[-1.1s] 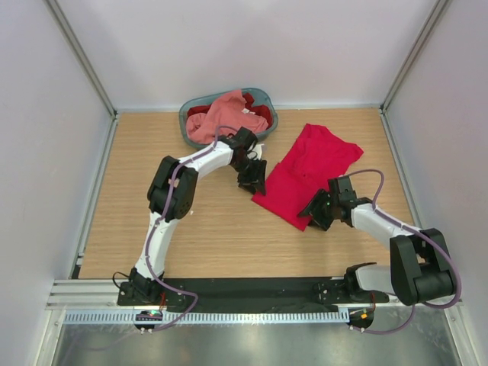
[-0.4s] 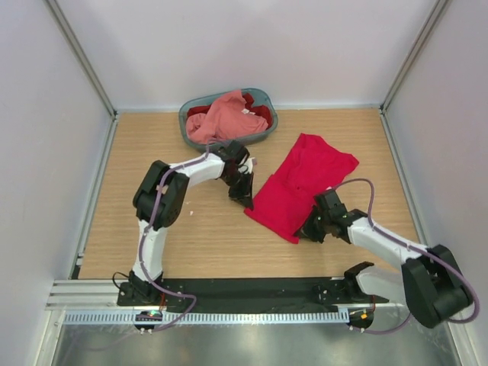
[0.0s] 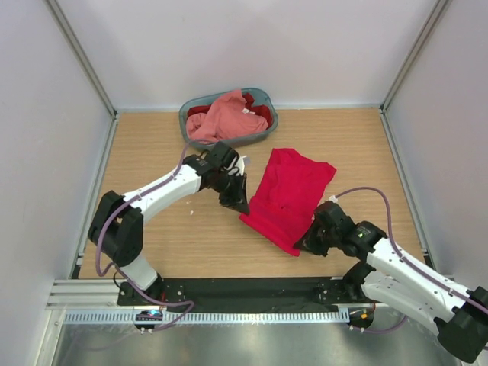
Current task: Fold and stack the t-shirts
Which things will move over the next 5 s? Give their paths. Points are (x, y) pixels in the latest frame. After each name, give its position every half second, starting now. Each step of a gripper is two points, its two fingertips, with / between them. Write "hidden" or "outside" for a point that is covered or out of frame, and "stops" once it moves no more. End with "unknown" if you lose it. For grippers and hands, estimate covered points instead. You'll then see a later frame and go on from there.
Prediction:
red t-shirt: (288, 199) (294, 184) (293, 182) (294, 180) stops
robot's left gripper: (248, 212)/(248, 212) (271, 173)/(271, 173) (276, 161)/(276, 161) (280, 160)/(281, 160) (271, 152)/(287, 148) (246, 159)/(262, 156) (230, 187)/(246, 185) (226, 188)/(243, 187) (234, 186)/(252, 185) (249, 182)/(265, 181) (231, 193)/(248, 193)
robot's right gripper: (296, 246)/(296, 246) (314, 205)/(314, 205) (317, 187)/(317, 187) (317, 185)/(317, 185) (323, 176)/(329, 182) (301, 166)/(316, 173) (292, 184)/(305, 189) (300, 144)/(314, 149) (314, 151)/(331, 155) (319, 165)/(340, 176) (311, 159)/(326, 166)

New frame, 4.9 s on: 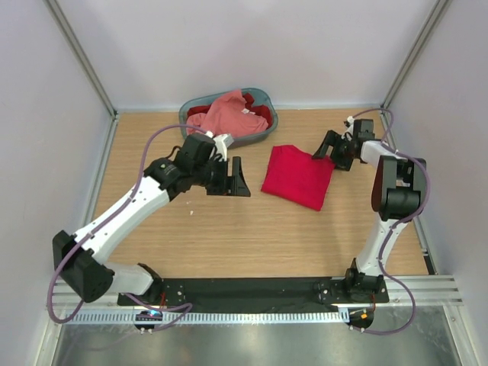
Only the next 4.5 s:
red t-shirt: (298, 177) (303, 169) (335, 144) (344, 136) (348, 128) (356, 125) stops
robot's left gripper: (233, 193)/(250, 193) (227, 197)/(245, 197) (220, 220)/(237, 220) (224, 222)/(241, 220) (226, 223)/(243, 221) (228, 222)/(245, 220) (229, 221)/(246, 220) (215, 215)/(233, 215) (200, 246)/(213, 240) (203, 246)/(214, 240)
robot's right gripper: (313, 159)/(329, 167) (322, 161)/(323, 162) (351, 127)/(352, 127) (365, 117)/(366, 117) (367, 113)/(368, 113) (374, 103)/(376, 103) (369, 103)/(391, 103) (298, 128)/(323, 132) (282, 229)/(306, 235) (282, 235)/(301, 242)

